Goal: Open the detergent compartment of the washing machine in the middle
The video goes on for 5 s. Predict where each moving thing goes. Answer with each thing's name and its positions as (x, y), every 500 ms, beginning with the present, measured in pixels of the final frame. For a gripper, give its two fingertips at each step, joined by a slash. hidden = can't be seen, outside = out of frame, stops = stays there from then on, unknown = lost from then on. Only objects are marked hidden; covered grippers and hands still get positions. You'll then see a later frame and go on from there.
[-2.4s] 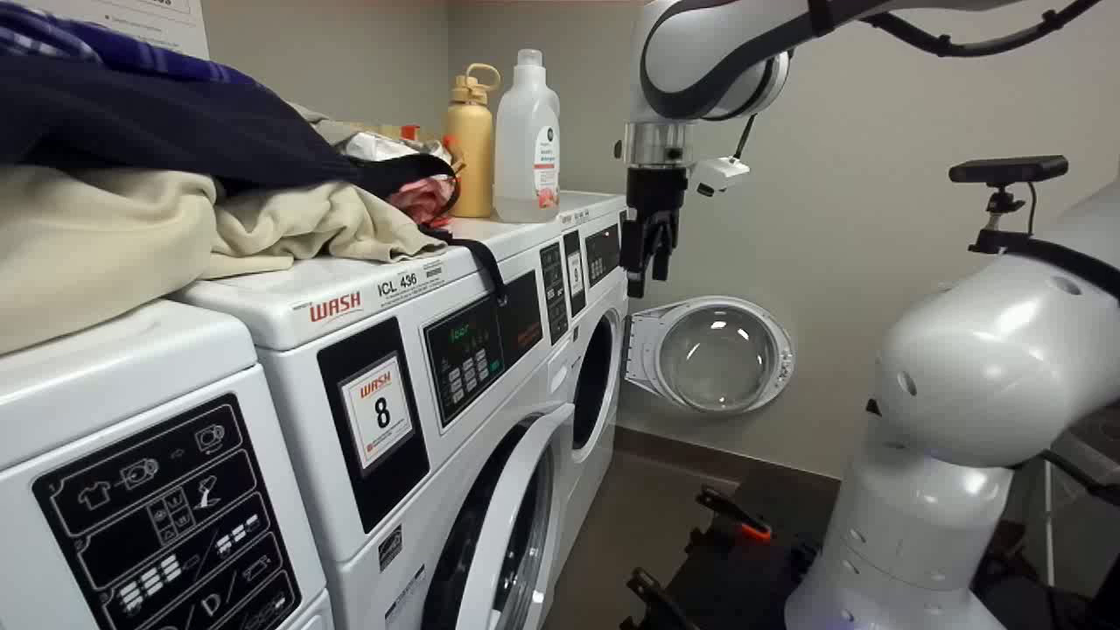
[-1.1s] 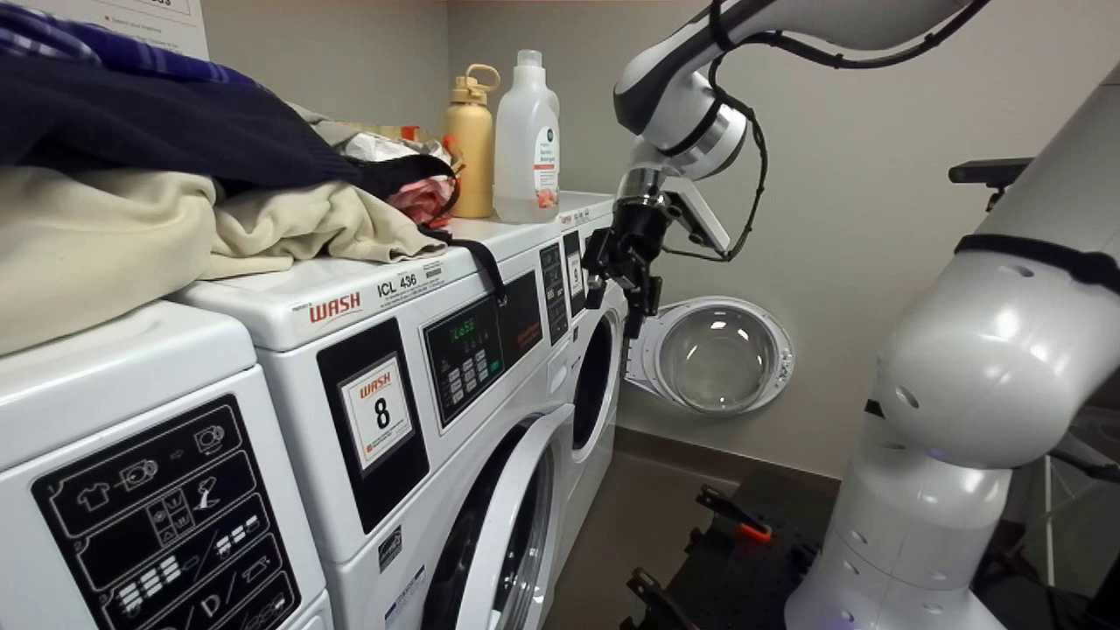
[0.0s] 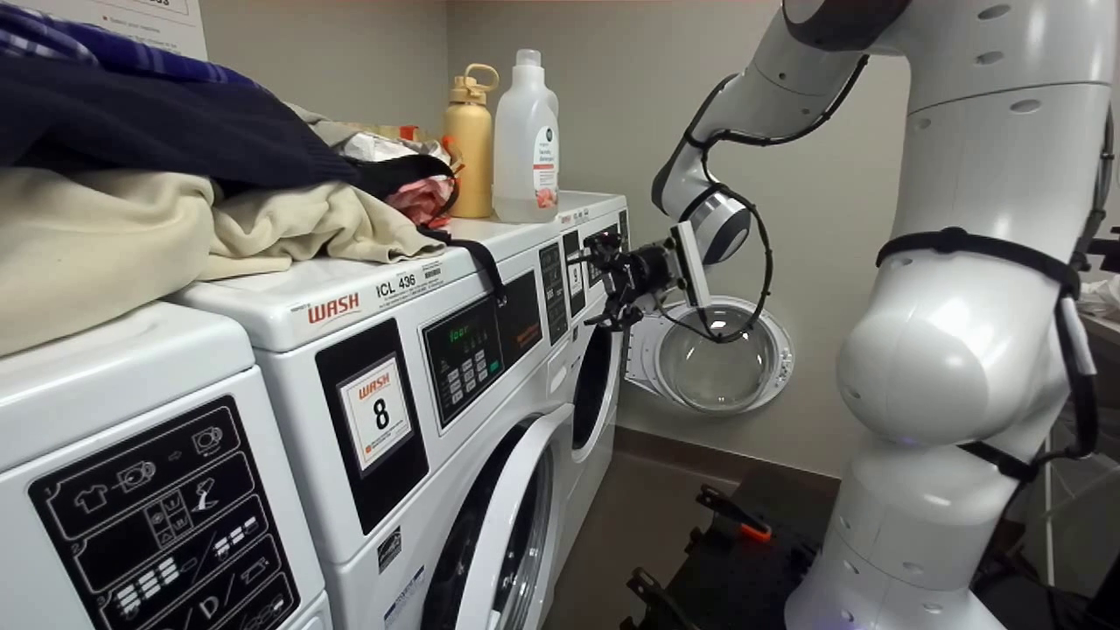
gripper: (586, 323)/(570, 268) (599, 331)/(595, 279) (592, 337)/(597, 287) (593, 324)/(609, 280) (592, 327)/(608, 283) (584, 359)/(604, 321) (580, 363)/(602, 330) (570, 370)/(591, 339) (560, 368)/(581, 340) stops

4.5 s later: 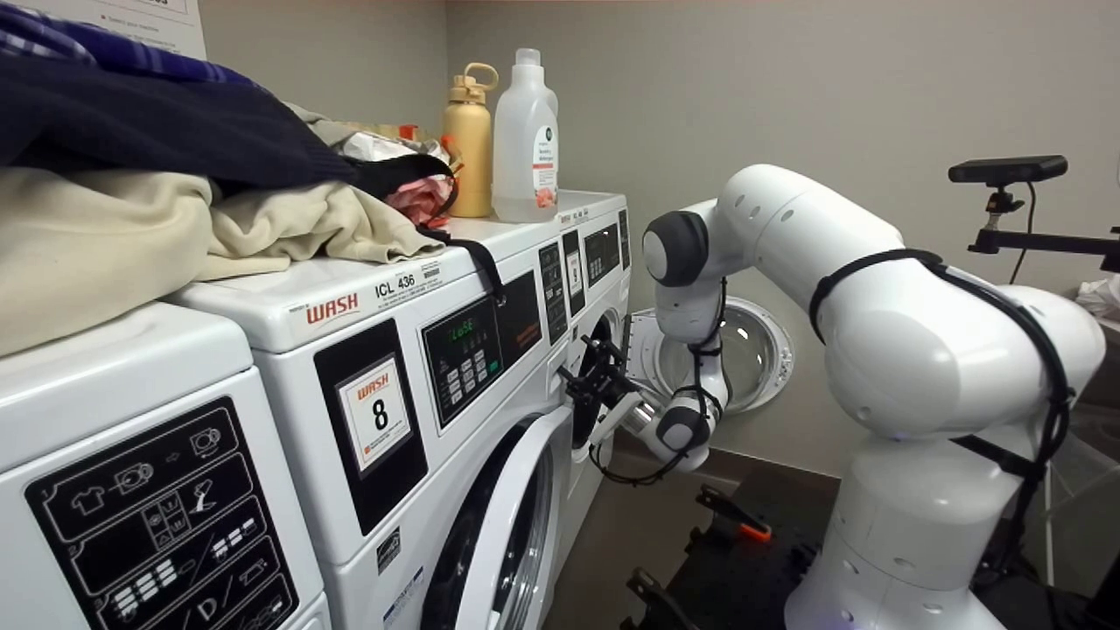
white detergent drawer: (557, 369) (557, 369) (557, 369) (560, 369) (568, 369) (577, 369) stops
gripper: (560, 368)/(581, 340) (558, 361)/(582, 334) (559, 357)/(584, 331) (566, 358)/(592, 333) (585, 361)/(614, 336) (606, 363)/(635, 339) (611, 363)/(640, 338) stops

